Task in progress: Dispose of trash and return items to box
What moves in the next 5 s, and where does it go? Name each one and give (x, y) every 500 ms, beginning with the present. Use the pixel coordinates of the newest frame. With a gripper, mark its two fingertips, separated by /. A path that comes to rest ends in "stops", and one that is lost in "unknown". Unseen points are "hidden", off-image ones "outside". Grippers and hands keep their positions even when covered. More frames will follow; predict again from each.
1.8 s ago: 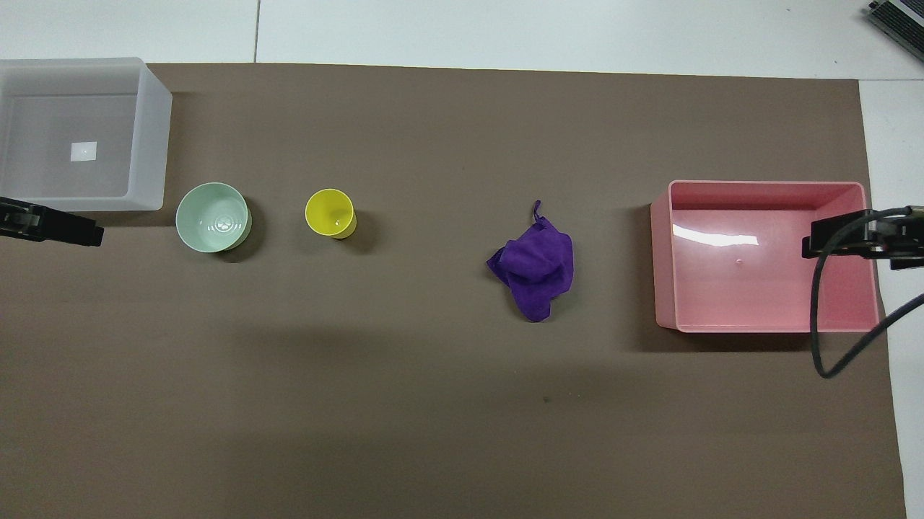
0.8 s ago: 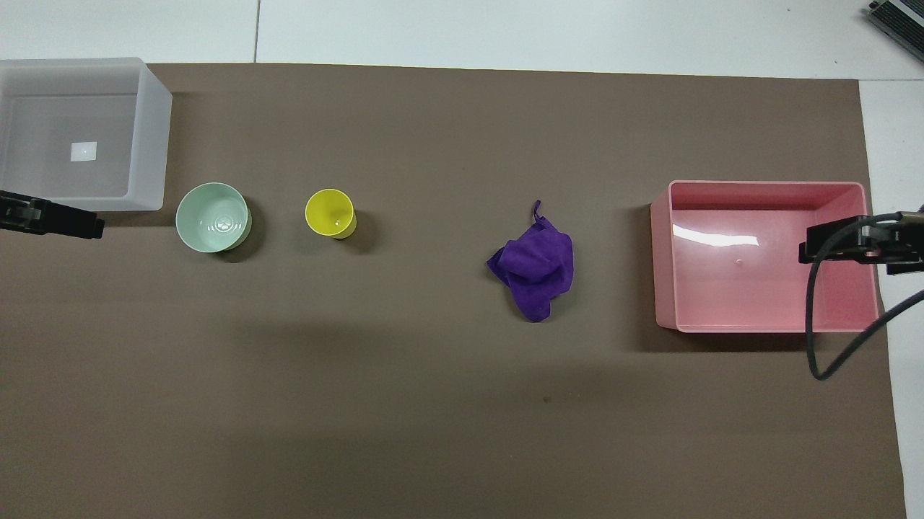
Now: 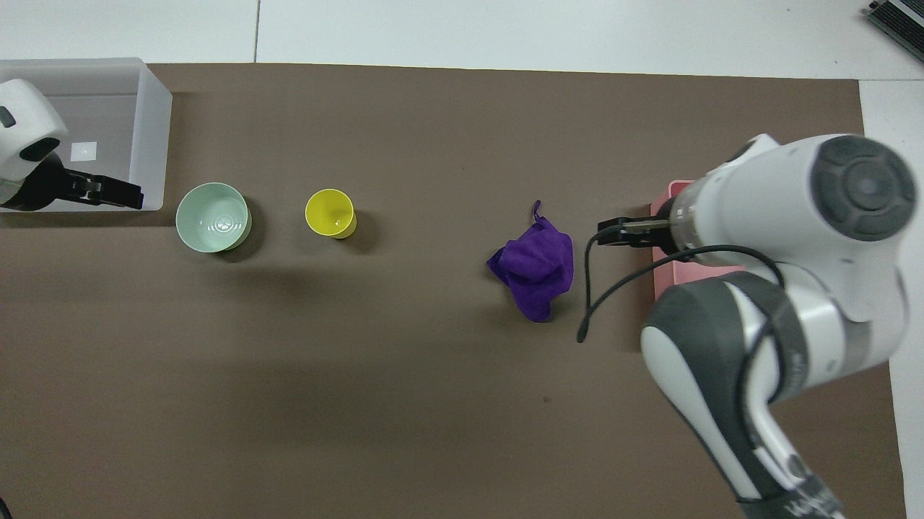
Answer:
pale green bowl: (214, 218) (214, 218) (214, 218) (214, 218) (214, 218) (219, 218) (204, 198) (168, 160) (92, 110) (59, 99) (71, 116)
crumpled purple cloth: (534, 267) (534, 267) (534, 267) (534, 267) (551, 265) (622, 246) (707, 242) (758, 251) (734, 263) stops
robot's left gripper: (135, 198)/(70, 190) (168, 202)/(110, 196) (188, 213)/(134, 210) (192, 213)/(138, 217) (207, 219)/(157, 230) (198, 225)/(183, 229) (184, 220)/(183, 220) (135, 169)/(134, 169) (52, 114)/(50, 115) (16, 112)/(15, 112) (45, 130)/(43, 131)
robot's right gripper: (669, 236)/(605, 236) (574, 243)/(523, 245) (564, 250)/(514, 255) (543, 254)/(532, 256) (551, 253)/(544, 254) (612, 228)/(604, 228) (769, 217)/(761, 217) (768, 238)/(761, 239) (749, 257)/(737, 257) (781, 237)/(727, 235) (800, 237)/(733, 227)

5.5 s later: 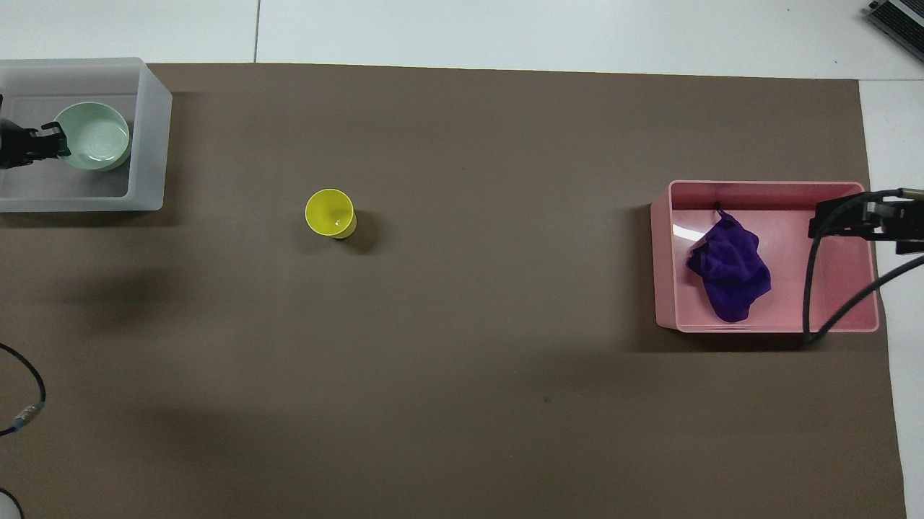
yellow cup: (331, 213) (331, 213) (331, 213) (331, 213) (331, 213) (327, 213) (266, 190) (135, 148) (74, 134) (71, 134) (78, 140)
robot's left gripper: (61, 147)/(56, 149) (66, 131)/(19, 146) (110, 137)/(49, 138) (263, 197)/(208, 190) (333, 220)/(280, 213) (317, 219)/(309, 218) (262, 193)/(260, 193) (106, 145)/(103, 145) (47, 137)/(44, 138) (50, 140)/(47, 140) (62, 141)/(59, 141)
robot's right gripper: (899, 244)/(817, 230) (921, 256)/(836, 242) (911, 259)/(828, 247) (906, 261)/(822, 252) stops

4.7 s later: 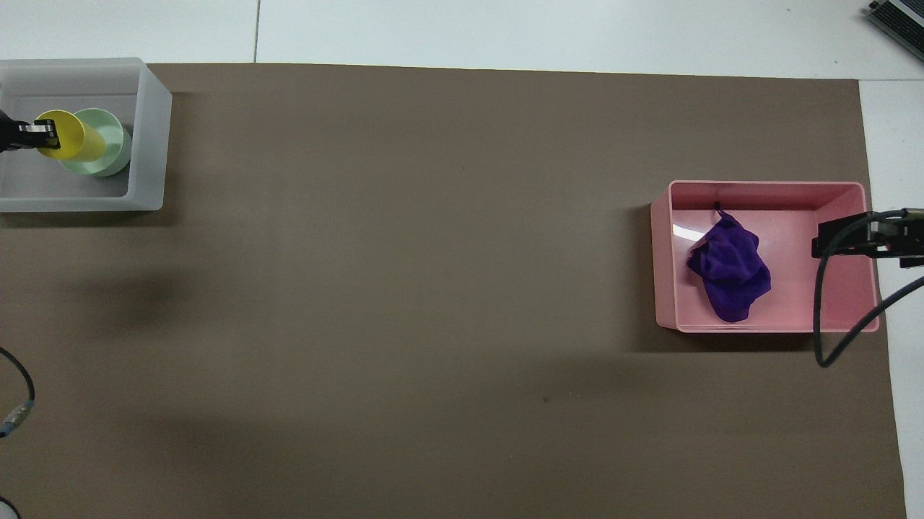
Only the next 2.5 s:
robot's left gripper: (51, 139)/(49, 140) (68, 147)/(66, 148) (78, 138)/(41, 143) (90, 134)/(28, 125) (127, 188)/(63, 172) (138, 214)/(66, 197)

